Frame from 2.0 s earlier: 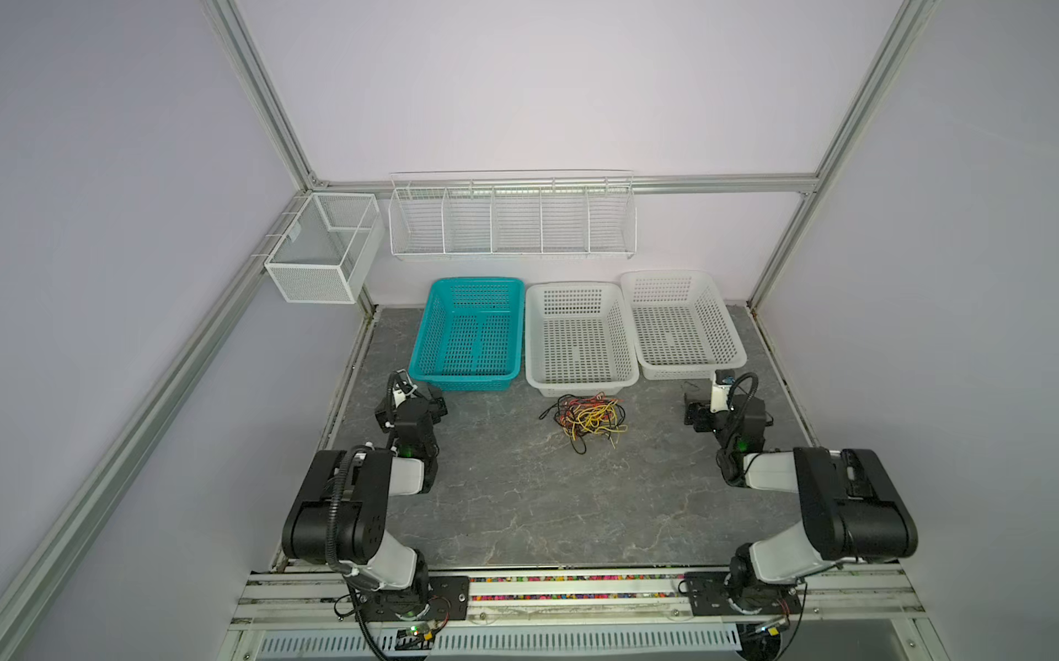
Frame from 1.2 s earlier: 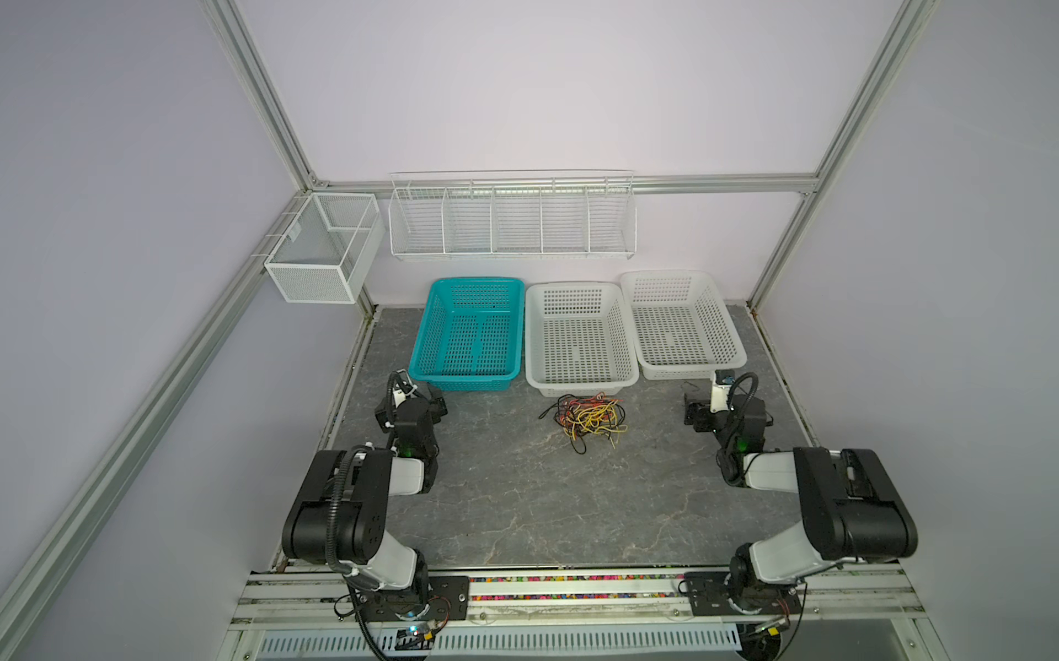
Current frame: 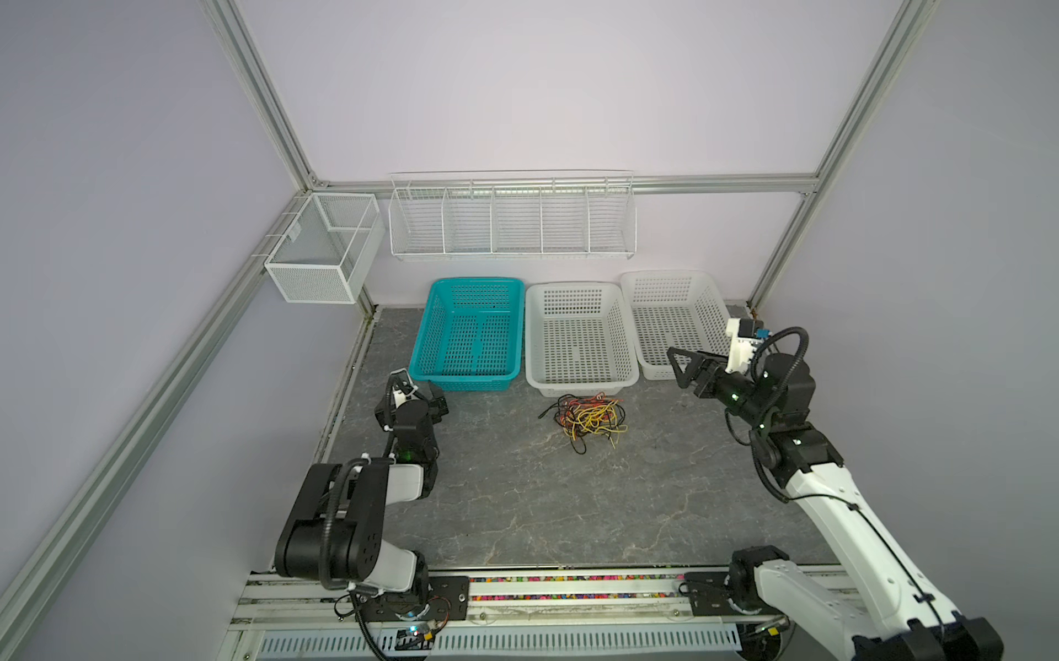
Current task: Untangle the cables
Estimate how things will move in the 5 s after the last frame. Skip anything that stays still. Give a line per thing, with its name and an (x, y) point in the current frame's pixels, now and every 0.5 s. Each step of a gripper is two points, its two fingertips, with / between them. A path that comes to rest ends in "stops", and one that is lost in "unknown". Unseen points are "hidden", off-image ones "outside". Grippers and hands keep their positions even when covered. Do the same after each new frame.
red cable: (584, 411) (584, 411) (584, 411) (575, 412) (567, 419) (564, 435) (561, 450) (559, 459) (557, 465) (554, 460) (549, 448)
black cable: (579, 413) (579, 413) (579, 413) (572, 414) (566, 421) (566, 439) (564, 455) (562, 466) (561, 470) (559, 463) (555, 452)
yellow cable: (592, 416) (592, 416) (591, 416) (582, 419) (573, 425) (569, 437) (566, 450) (562, 461) (559, 467) (557, 461) (552, 449)
black cable: (574, 423) (574, 423) (574, 423) (568, 424) (562, 431) (556, 449) (549, 467) (545, 483) (541, 492) (539, 488) (537, 481)
red cable: (581, 413) (581, 413) (581, 413) (572, 414) (563, 422) (558, 443) (555, 461) (553, 471) (552, 477) (550, 470) (544, 460)
robot's left gripper: (388, 396)/(430, 383) (370, 384)/(416, 364) (399, 406)/(437, 382) (448, 412)/(481, 395) (466, 433)/(501, 421) (493, 448)/(529, 438) (512, 464)/(541, 456) (533, 471)/(559, 470) (542, 470)/(557, 469) (543, 463)/(545, 463) (535, 453)/(537, 453)
robot's right gripper: (668, 351)/(694, 354) (659, 387)/(685, 394) (613, 417)/(639, 421) (592, 407)/(622, 408) (574, 415)/(596, 413) (566, 428)/(571, 426) (570, 455)/(573, 453) (563, 462)/(565, 460) (565, 467)/(567, 465) (563, 464)/(574, 451) (564, 460)/(573, 449)

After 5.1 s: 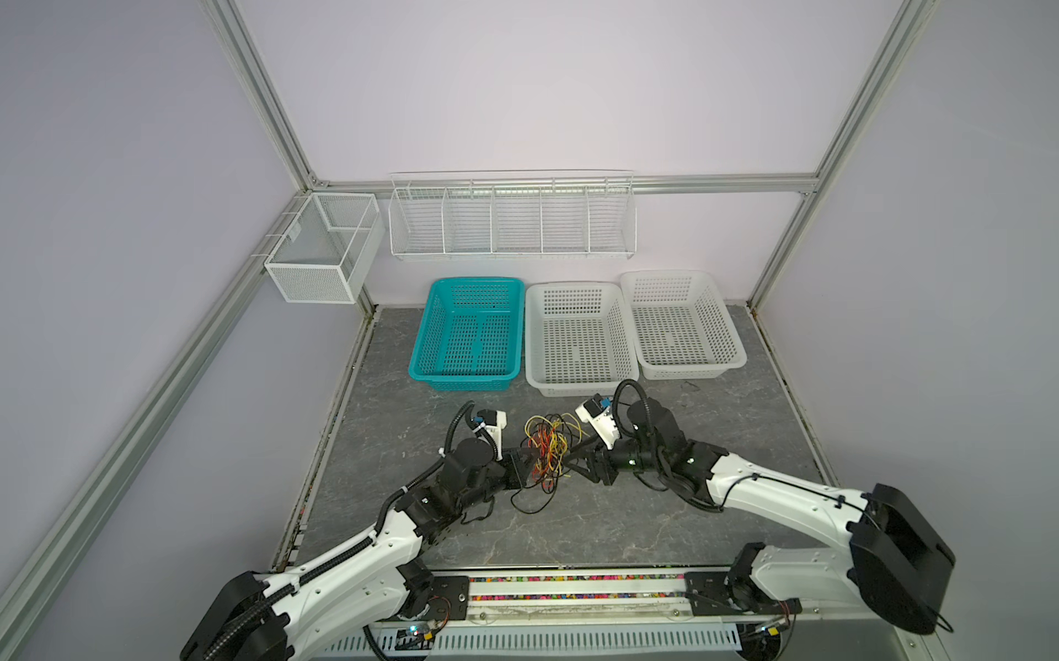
red cable: (548, 446) (548, 450) (546, 454) (548, 453) (552, 457) (554, 459) (562, 457) (584, 459) stops
black cable: (554, 449) (554, 453) (554, 456) (559, 455) (561, 459) (561, 461) (569, 459) (591, 459) stops
yellow cable: (551, 446) (551, 450) (551, 454) (554, 451) (559, 456) (558, 459) (565, 456) (588, 455) (590, 459) stops
black cable: (536, 479) (538, 481) (538, 486) (541, 486) (546, 490) (552, 494) (564, 494) (594, 494) stops
red cable: (543, 458) (543, 460) (543, 464) (543, 463) (547, 467) (551, 469) (558, 467) (578, 472) stops
robot's left gripper: (535, 453)/(537, 452) (537, 455)/(539, 454) (533, 461)/(535, 461) (535, 460)/(537, 460) (543, 462)/(544, 461) (545, 467)/(546, 466) (537, 465)/(538, 464) (510, 465)/(528, 462) (560, 467)/(589, 466) (576, 464)/(587, 464) (581, 466)/(583, 466)
robot's right gripper: (562, 462)/(570, 453) (557, 461)/(560, 458) (568, 446)/(569, 446) (604, 415)/(607, 412) (569, 455)/(583, 445) (563, 453)/(573, 448) (578, 448)/(580, 447) (604, 450)/(605, 449) (596, 454)/(597, 454) stops

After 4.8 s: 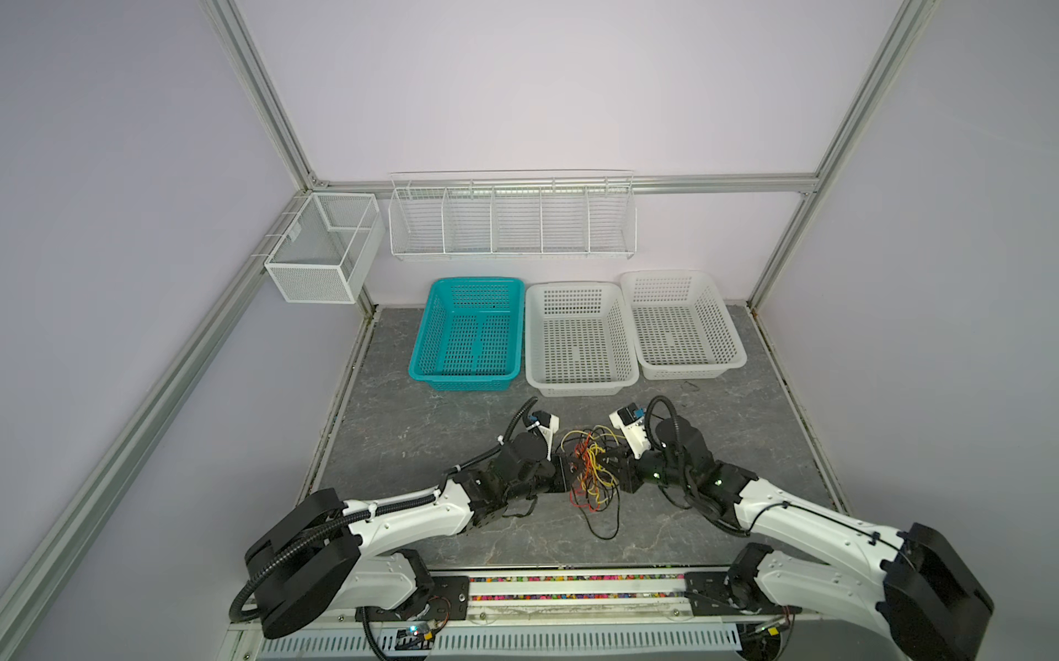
red cable: (587, 464) (579, 463) (565, 461) (566, 469) (568, 473) (575, 471) (592, 461) (627, 433) (654, 402) (652, 377) (612, 364)
black cable: (592, 466) (586, 466) (573, 466) (574, 474) (576, 481) (579, 483) (571, 488) (555, 491) (546, 488) (538, 474) (532, 473)
yellow cable: (592, 463) (586, 464) (571, 463) (569, 473) (571, 478) (572, 474) (563, 479) (547, 484) (538, 481) (536, 467) (539, 464)
black cable: (597, 501) (590, 500) (575, 501) (577, 509) (581, 516) (584, 518) (578, 524) (566, 528) (557, 526) (544, 511) (527, 511)
red cable: (582, 479) (574, 477) (560, 476) (563, 484) (564, 489) (564, 490) (554, 495) (539, 499) (530, 498) (526, 481) (525, 475)
robot's left gripper: (582, 466)/(584, 466) (573, 463)/(575, 463) (552, 465)/(554, 465) (558, 471)/(559, 471) (560, 475)/(562, 475) (552, 470)/(554, 470) (530, 478)/(532, 478) (520, 483)/(521, 483) (515, 482)/(517, 481) (512, 455)/(514, 455) (521, 453)/(523, 454)
robot's right gripper: (595, 459)/(596, 458) (593, 459)/(595, 457) (596, 456)/(604, 448) (571, 476)/(580, 467) (572, 465)/(573, 464) (588, 460)/(589, 459) (625, 445)/(626, 444) (681, 411)/(683, 411) (724, 394)/(725, 394) (714, 364)/(716, 364) (672, 345)/(673, 345)

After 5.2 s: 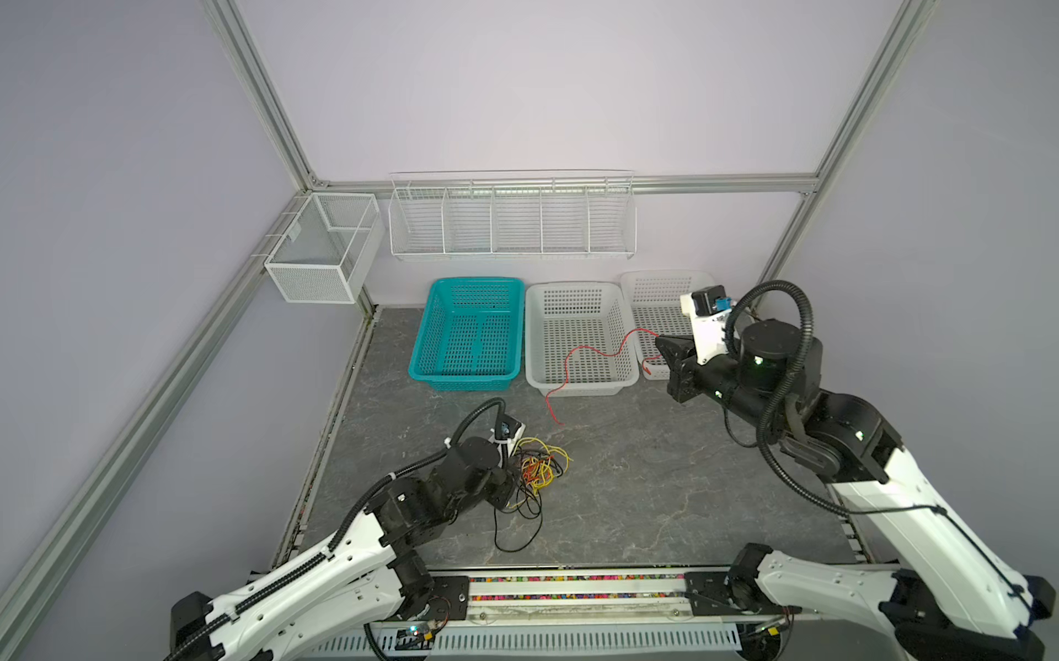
red cable: (596, 359) (616, 342) (642, 332) (663, 327) (677, 326) (681, 331) (685, 337) stops
black cable: (529, 473) (520, 459) (531, 449) (538, 449) (545, 450) (549, 450) (554, 451) (566, 453) (583, 458) (602, 461) (614, 463)
yellow cable: (539, 463) (525, 449) (539, 438) (547, 438) (552, 438) (556, 438) (560, 438) (568, 441) (574, 449) (574, 454) (568, 464)
black cable: (520, 511) (515, 487) (523, 473) (530, 475) (537, 477) (543, 480) (549, 483) (568, 489) (585, 496) stops
red cable: (525, 473) (513, 458) (525, 446) (533, 446) (539, 446) (544, 446) (548, 446) (558, 452) (564, 462) (564, 468) (556, 479)
robot's left gripper: (514, 458)/(516, 459) (499, 447)/(501, 449) (511, 432)/(513, 433) (520, 429)/(522, 431) (522, 433)/(524, 435) (523, 434)/(526, 435) (528, 439)/(530, 441) (544, 441)/(546, 441) (555, 442)/(557, 441) (555, 449)/(557, 449) (540, 464)/(542, 464)
robot's right gripper: (657, 340)/(658, 339) (661, 326)/(663, 326) (684, 312)/(686, 312) (720, 296)/(722, 296) (694, 304)/(699, 305) (672, 316)/(684, 317) (643, 363)/(666, 365) (611, 461)/(625, 451) (587, 488)/(601, 475) (582, 482)/(594, 472) (607, 458)/(608, 458)

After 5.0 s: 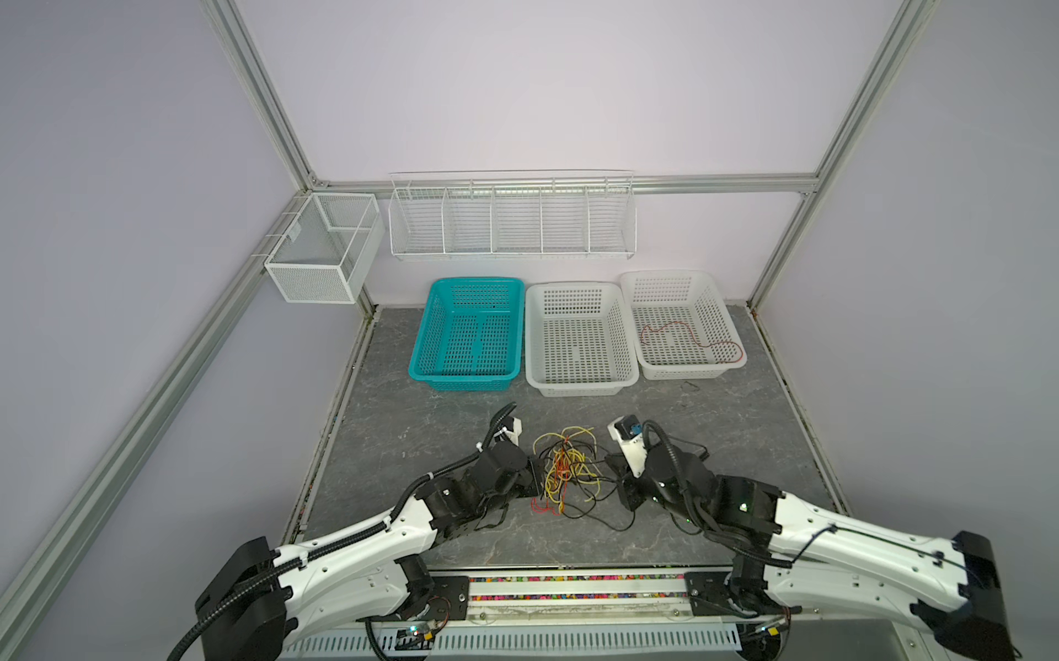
black cable: (614, 463) (620, 446) (636, 448) (583, 487) (568, 496) (569, 497) (576, 486) (610, 426) (641, 375) (665, 332) (615, 385)
yellow cable: (568, 464) (564, 466) (546, 481) (541, 483) (541, 478) (538, 479) (543, 480) (545, 482) (547, 482) (552, 480) (556, 483)
black cable: (591, 496) (582, 479) (563, 497) (561, 502) (559, 502) (559, 502) (560, 503) (568, 505) (572, 508) (576, 516) (577, 517)
red cable: (556, 479) (551, 484) (533, 495) (528, 496) (531, 493) (530, 494) (533, 495) (533, 498) stops
robot's left gripper: (540, 464)/(542, 464) (530, 472)/(532, 472) (511, 482)/(513, 482) (511, 480)/(513, 480) (513, 474)/(515, 473) (514, 474)/(516, 474) (517, 477)/(519, 476) (517, 483)/(519, 483) (518, 481)/(520, 481) (520, 480)/(526, 479) (519, 457)/(541, 456)
robot's right gripper: (607, 458)/(608, 458) (676, 428)/(677, 427) (709, 419)/(711, 418) (648, 457)/(669, 445) (574, 506)/(591, 482) (540, 501)/(553, 485) (565, 443)/(566, 442) (623, 379)/(624, 378) (660, 317)/(661, 316) (689, 294)/(690, 293) (641, 353)/(642, 352)

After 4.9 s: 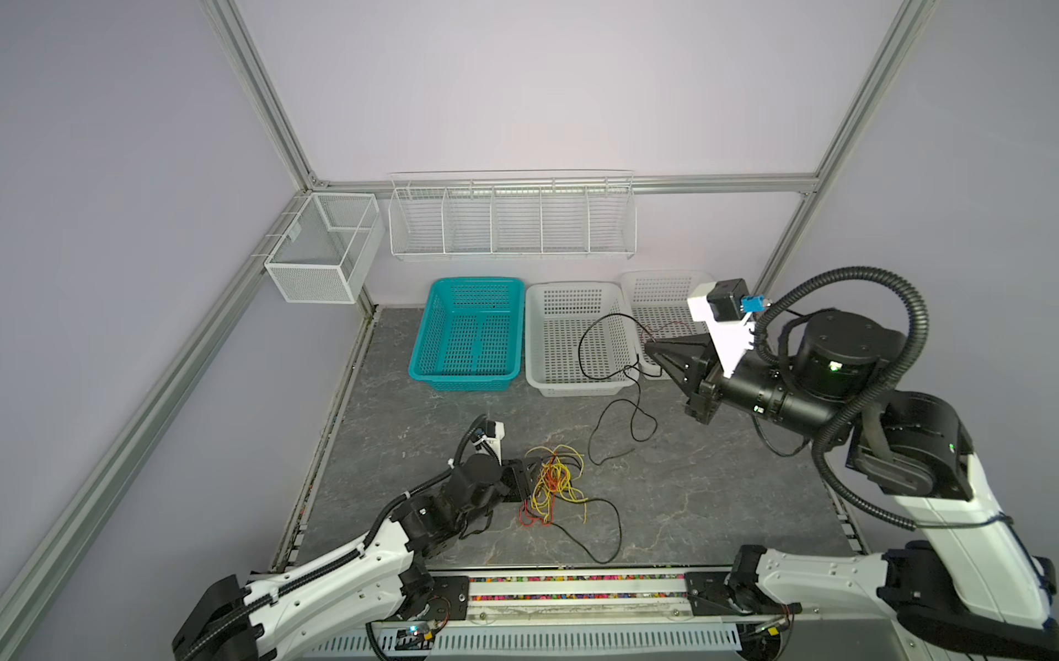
black cable: (617, 382) (602, 408) (589, 402) (588, 399) (582, 397) (580, 404) (576, 408) (590, 409) (617, 402) (617, 392) (584, 379)
robot's left gripper: (518, 462)/(540, 461) (544, 453)/(563, 456) (570, 454)/(585, 453) (580, 460)/(592, 454) (594, 465)/(606, 457) (598, 463)/(609, 456) (603, 461)/(610, 458) (609, 464)/(611, 463) (580, 474)/(581, 474) (526, 470)/(527, 470) (547, 415)/(549, 414)
robot's right gripper: (645, 347)/(646, 346) (614, 368)/(616, 367) (607, 372)/(608, 371) (606, 368)/(607, 367) (603, 368)/(604, 366) (600, 374)/(601, 373) (598, 380)/(599, 379) (603, 378)/(604, 377) (662, 360)/(663, 359) (690, 371)/(692, 370) (614, 388)/(615, 387)

